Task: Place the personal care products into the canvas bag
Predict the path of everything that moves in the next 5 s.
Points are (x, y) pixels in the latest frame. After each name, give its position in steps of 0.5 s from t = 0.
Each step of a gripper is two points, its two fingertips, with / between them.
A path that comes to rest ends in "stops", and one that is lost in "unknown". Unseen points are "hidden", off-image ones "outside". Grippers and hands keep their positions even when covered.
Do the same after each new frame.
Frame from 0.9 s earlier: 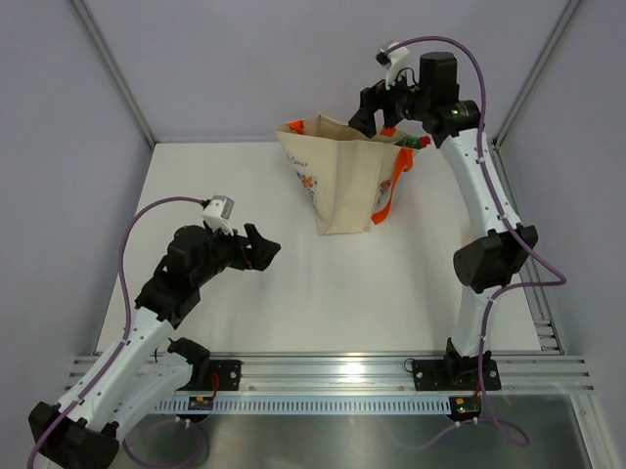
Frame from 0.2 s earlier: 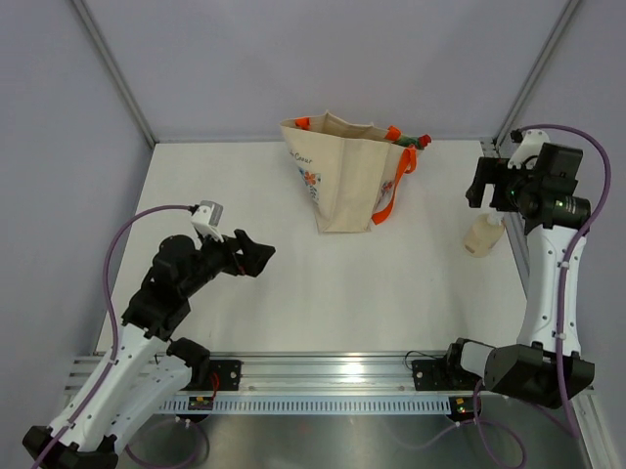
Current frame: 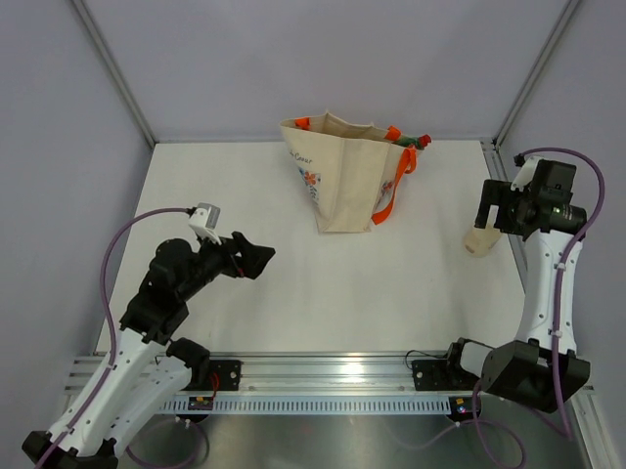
cream pump bottle: (484, 234) (484, 234) (485, 231) (486, 229) (464, 203) (398, 105) (383, 120) (363, 136) (335, 147) (321, 160) (319, 164)
robot's left gripper: (246, 243)/(274, 249) (258, 248)/(282, 253) (266, 246)/(290, 251) (265, 246)/(289, 251) (261, 247)/(285, 253) (258, 247)/(282, 251) (258, 243)/(284, 246) (260, 241)/(285, 245) (257, 242)/(283, 247) (255, 242)/(282, 246) (240, 232)/(270, 237)
robot's right gripper: (478, 220)/(516, 227) (472, 234)/(504, 238) (470, 230)/(502, 232) (474, 221)/(502, 223) (462, 216)/(489, 217) (393, 106)/(418, 94) (361, 128)/(381, 119) (355, 140)/(375, 129) (313, 166)/(331, 156) (329, 146)/(353, 132) (418, 164)/(452, 159)

